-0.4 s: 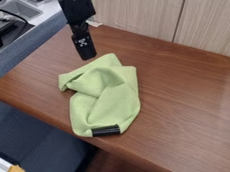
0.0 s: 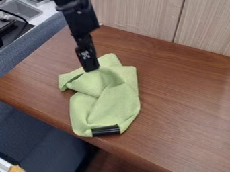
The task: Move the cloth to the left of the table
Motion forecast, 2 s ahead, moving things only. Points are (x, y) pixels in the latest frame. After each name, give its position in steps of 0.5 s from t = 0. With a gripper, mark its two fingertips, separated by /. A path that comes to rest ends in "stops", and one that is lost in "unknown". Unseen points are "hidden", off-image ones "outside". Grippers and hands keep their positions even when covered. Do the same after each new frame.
green cloth with black tape: (103, 95) (104, 95) (105, 94) (111, 74) (114, 63)
black robot gripper: (92, 70)/(93, 66) (98, 90)/(100, 85) (105, 101)/(106, 96) (113, 80)/(114, 75) (115, 68)/(116, 64)

